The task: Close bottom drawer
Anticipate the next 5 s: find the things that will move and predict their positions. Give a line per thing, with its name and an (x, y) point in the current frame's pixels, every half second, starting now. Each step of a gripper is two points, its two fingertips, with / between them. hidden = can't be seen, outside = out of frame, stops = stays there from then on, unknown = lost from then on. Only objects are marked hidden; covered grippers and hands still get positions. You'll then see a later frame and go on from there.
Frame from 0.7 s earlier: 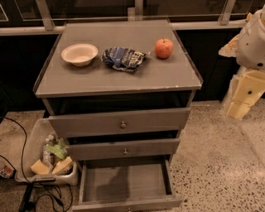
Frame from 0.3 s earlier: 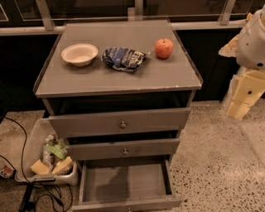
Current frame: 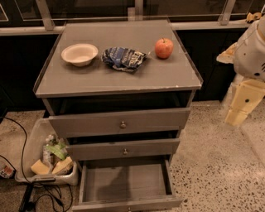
robot gripper with yellow fingers: (217, 59)/(230, 125) (202, 90)/(215, 146) (195, 111)/(204, 149) (193, 126)/(196, 143) (187, 144)/(188, 153) (180, 160)/(181, 170) (177, 174)/(177, 182) (174, 182)/(175, 190) (172, 185)/(172, 192) (168, 190)/(168, 194) (164, 194)/(165, 198)

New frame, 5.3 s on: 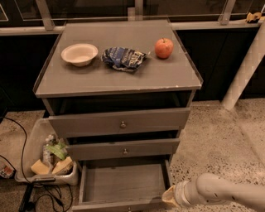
gray wooden drawer with knob: (127, 185) (127, 185) (127, 185) (127, 185) (127, 185) (127, 185) (127, 185) (126, 182) (126, 176) (126, 171) (125, 168)
robot gripper with yellow fingers: (162, 196)/(163, 200) (161, 198)/(162, 202) (160, 203)/(160, 207) (158, 208)/(158, 210) (155, 210)/(156, 210) (155, 210)/(156, 210) (156, 210)/(156, 210) (156, 204)/(154, 210) (157, 192)/(152, 210) (152, 185)/(150, 194) (151, 181)/(151, 184)

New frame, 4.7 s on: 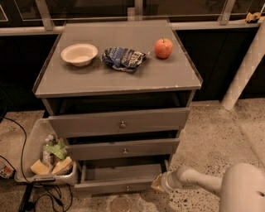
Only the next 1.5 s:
gray wooden drawer with knob: (125, 171) (125, 167) stops
robot gripper with yellow fingers: (152, 183)/(151, 187) (151, 180)/(151, 183) (152, 176)/(150, 186) (153, 174)/(149, 190)

